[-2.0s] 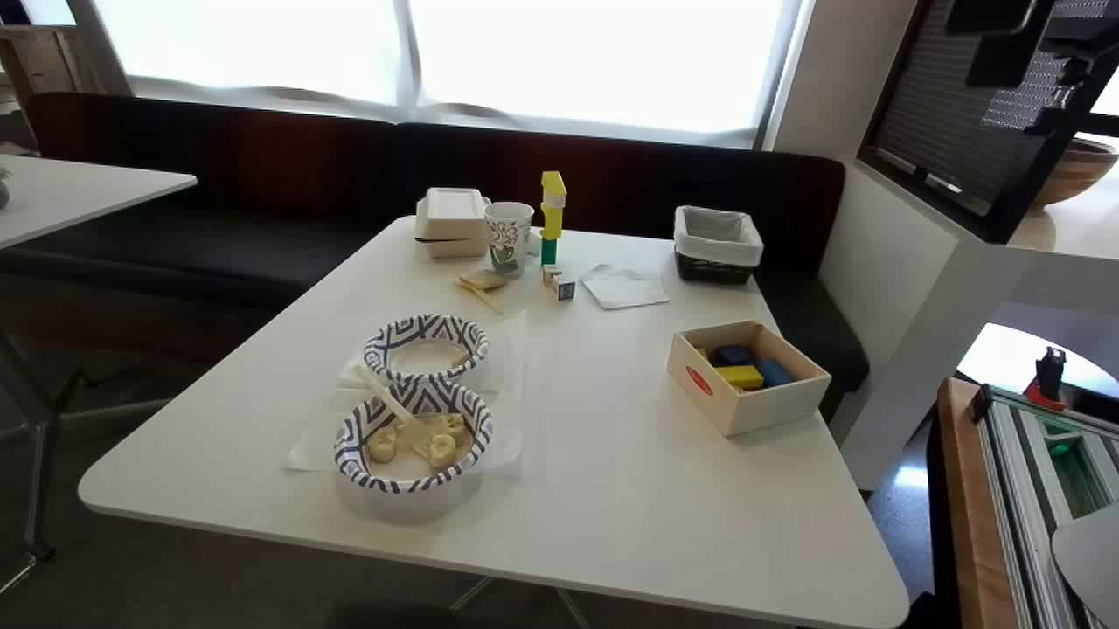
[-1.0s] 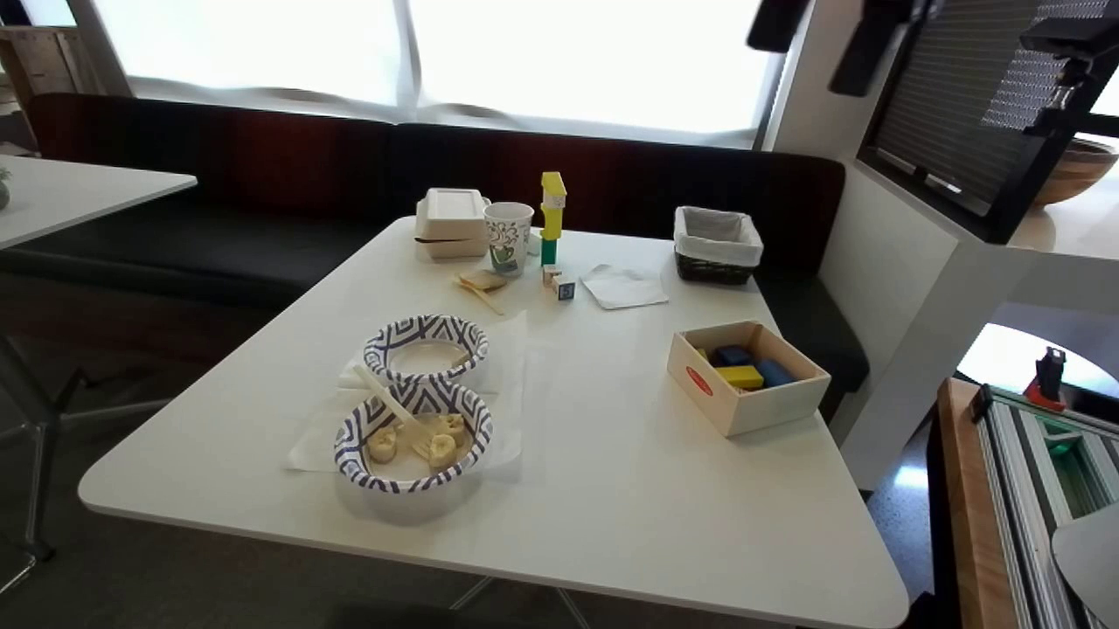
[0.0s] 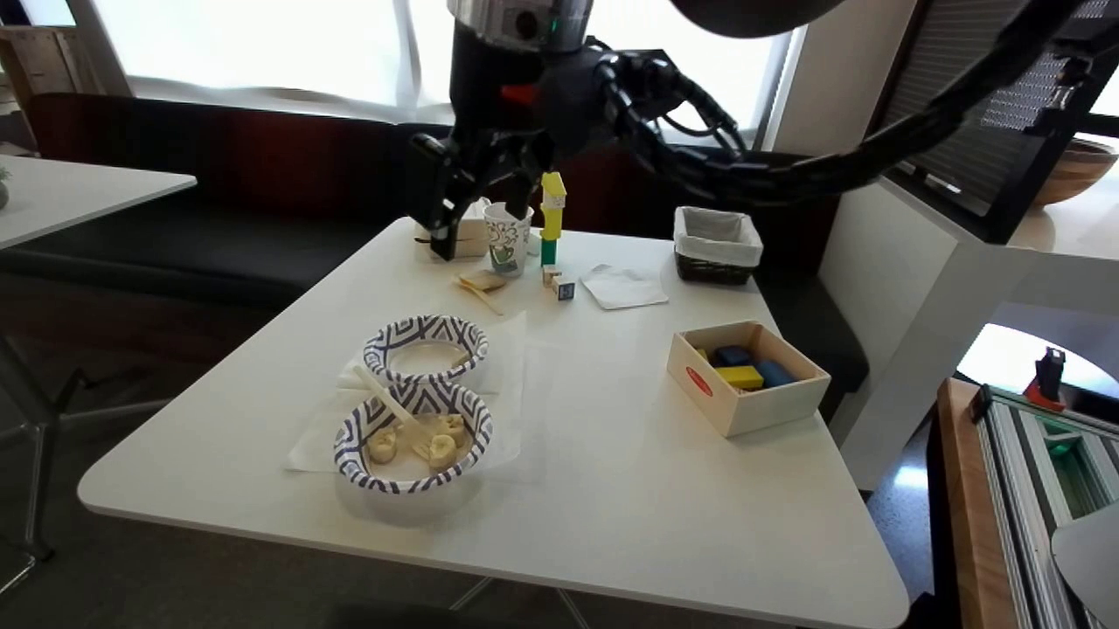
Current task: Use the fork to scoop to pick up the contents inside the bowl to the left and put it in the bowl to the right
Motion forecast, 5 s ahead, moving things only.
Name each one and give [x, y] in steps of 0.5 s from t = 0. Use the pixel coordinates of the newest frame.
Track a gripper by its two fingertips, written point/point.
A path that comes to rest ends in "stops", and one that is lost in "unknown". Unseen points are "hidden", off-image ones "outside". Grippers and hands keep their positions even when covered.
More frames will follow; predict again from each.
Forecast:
gripper: [512, 214]/[445, 251] [473, 227]/[401, 261] [466, 230]/[394, 263] [415, 325]/[338, 362] [386, 354]/[316, 383] [371, 369]/[331, 387] [369, 370]/[328, 390] [353, 366]/[307, 389] [356, 365]/[318, 391] [364, 364]/[330, 391] [362, 373]/[345, 387]

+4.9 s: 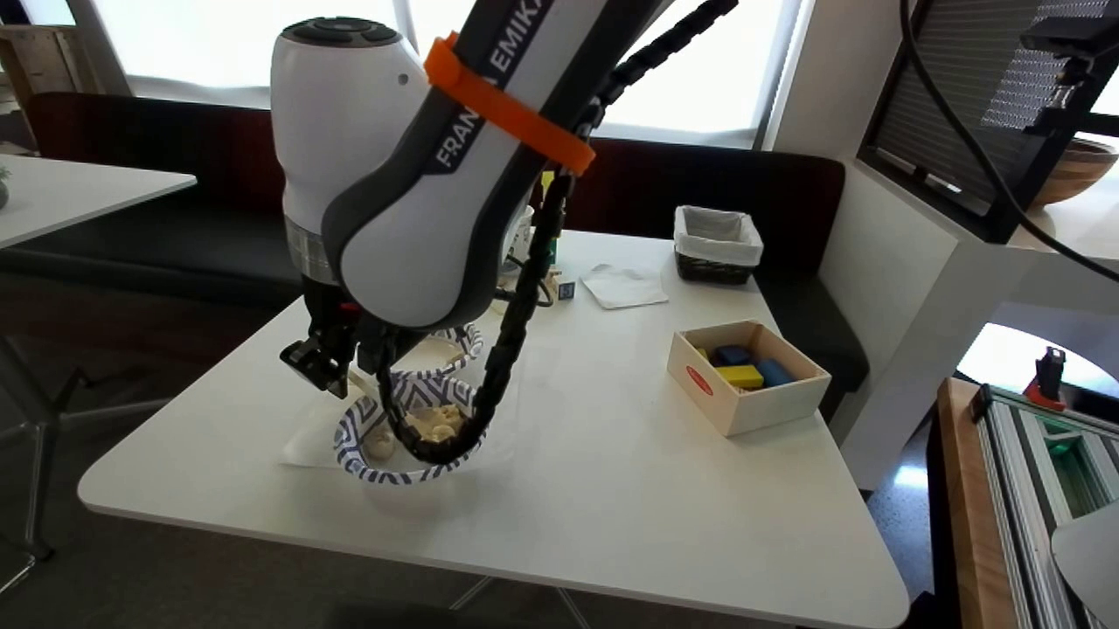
white plastic fork: [388, 405] [383, 403] [364, 391] [358, 384] [357, 370] [357, 353] [358, 341] [367, 350] [367, 337] [366, 339] [364, 355]
banana slice: [437, 440] [434, 438] [420, 432] stops
gripper: [368, 368]/[341, 390] [344, 376]/[336, 382] [321, 356]/[313, 361] [318, 341]/[309, 345] [321, 335]/[312, 339] [301, 296]/[291, 300] [328, 279]/[318, 282] [339, 293]/[329, 296] [338, 261]/[327, 264] [336, 278]/[326, 281] [331, 287]/[321, 291]

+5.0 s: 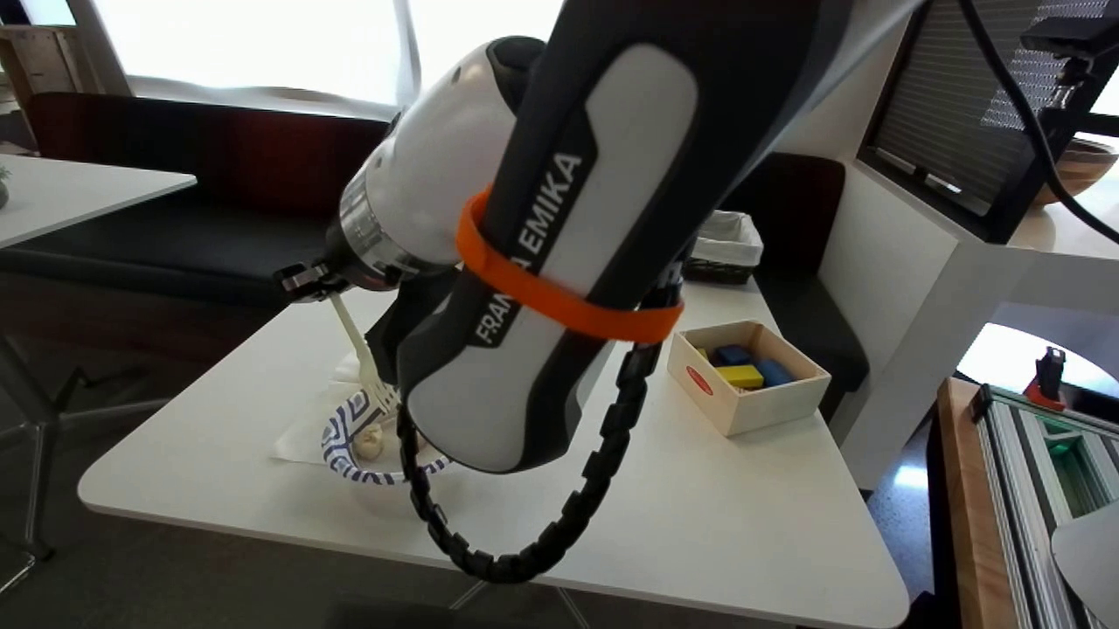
white plastic fork: [364, 355] [367, 364] [369, 370] [371, 382] [374, 393] [378, 398] hidden hidden hidden hidden hidden
gripper: [331, 287]/[321, 291] [337, 299]/[327, 303] [340, 309]/[330, 313] [344, 319]/[334, 322] [352, 339]/[342, 343] [355, 338]/[346, 341] [348, 308]/[338, 311] [352, 307]/[342, 309] [346, 304]/[335, 308] [376, 272]/[366, 276] [383, 266]/[373, 269]

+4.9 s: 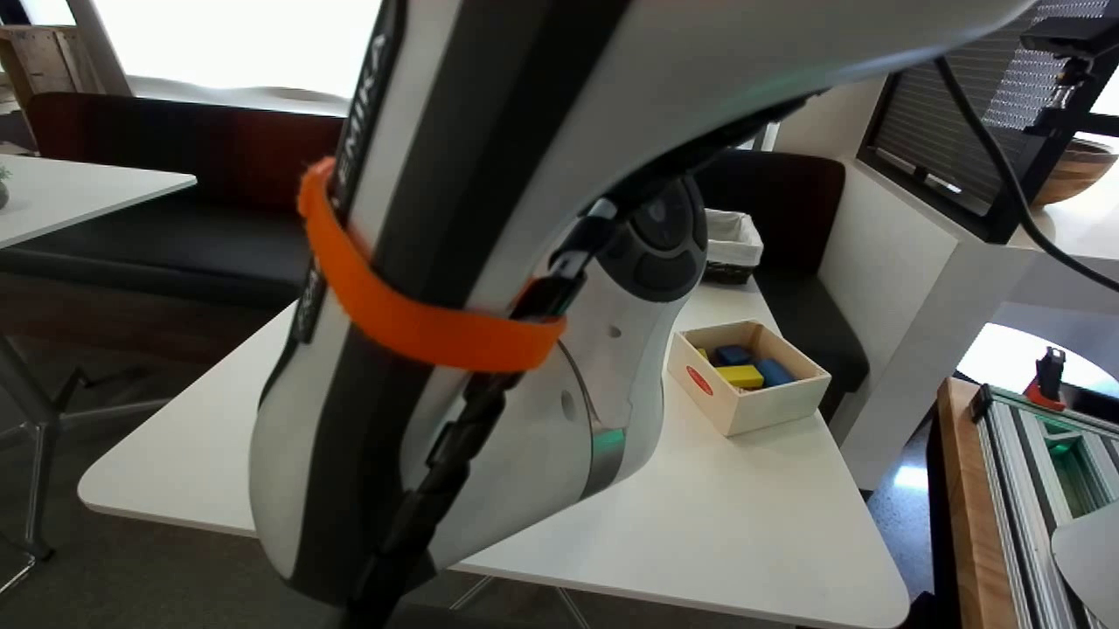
white plastic fork: hidden hidden hidden [345, 383] [362, 391] [372, 374] [362, 380] [364, 378] [357, 370] [358, 381] [366, 393]
gripper: [383, 266]/[373, 269] [355, 281]/[344, 285] [344, 287]/[334, 291] [282, 311]/[271, 316] [302, 325]/[294, 332] [317, 305]/[310, 312] [306, 310]/[300, 318] [308, 323]/[304, 331] [310, 310]/[307, 317] [306, 323]/[302, 330] [318, 339]/[315, 347]

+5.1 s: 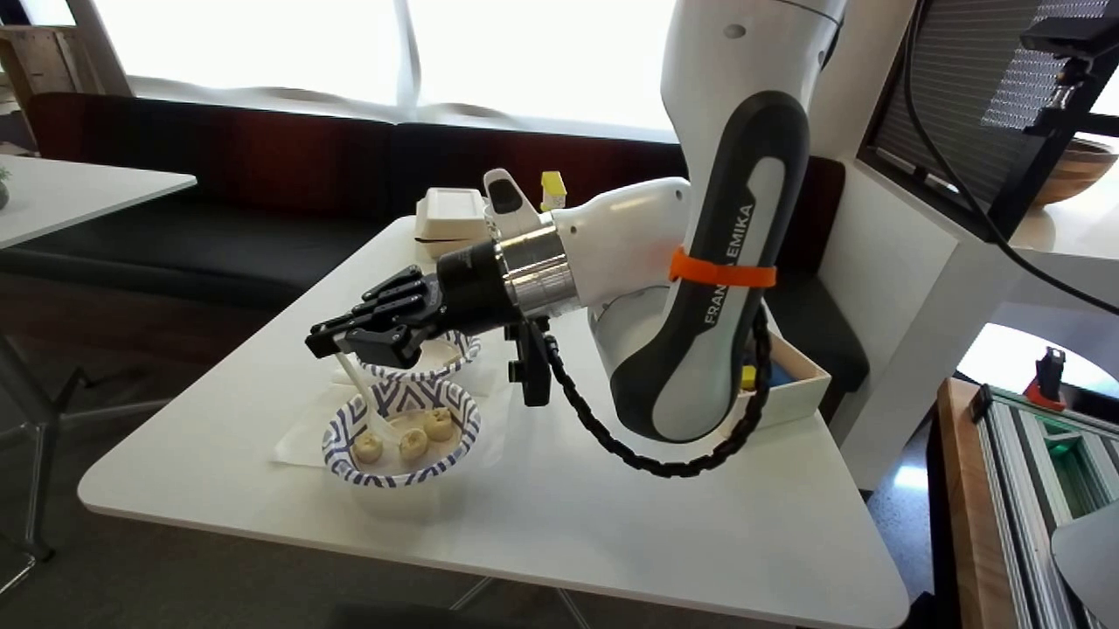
white plastic fork: [367, 395] [362, 389] [368, 385] [374, 380] [377, 380] [383, 392] [391, 402] [401, 407] [399, 406] [377, 394] [373, 332]
banana slice: [413, 444] [413, 444] [413, 444] [413, 444] [413, 444] [416, 448] [424, 452] [434, 451] [429, 451] [397, 447] [393, 385]
gripper: [318, 339]/[315, 346] [312, 334]/[308, 341] [310, 326]/[308, 333] [331, 323]/[329, 329] [327, 315]/[324, 321] [338, 332]/[336, 338] [343, 343]/[341, 350] [354, 355]/[351, 361] [356, 360]/[354, 367] [333, 343]/[331, 349] [329, 278]/[325, 284]

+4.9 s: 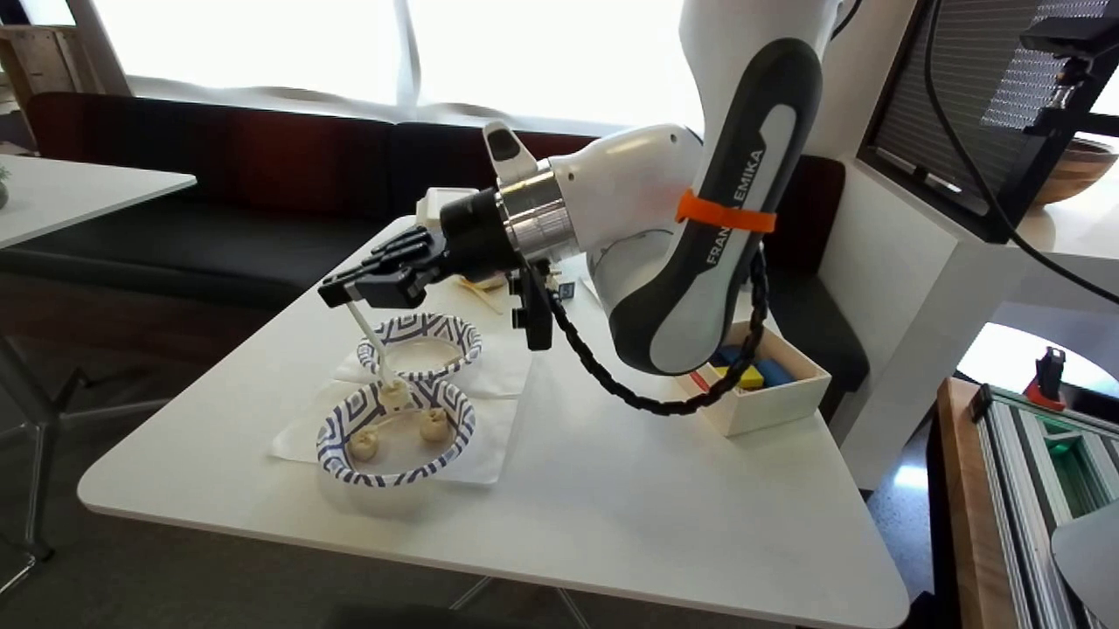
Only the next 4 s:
white plastic fork: [372, 342] [377, 262] [379, 265] [380, 273] [381, 284] [379, 300] [378, 316] stops
banana slice: [393, 395] [393, 319] [399, 318] [405, 322] [409, 328] [408, 342] [407, 355] stops
gripper: [330, 291]/[327, 297] [341, 206]/[336, 210] [361, 237]/[357, 241] [348, 241]/[343, 246] [344, 239]/[340, 243] [343, 249]/[339, 254] [339, 277]/[335, 282] [340, 279]/[320, 302] [360, 233]/[320, 262]

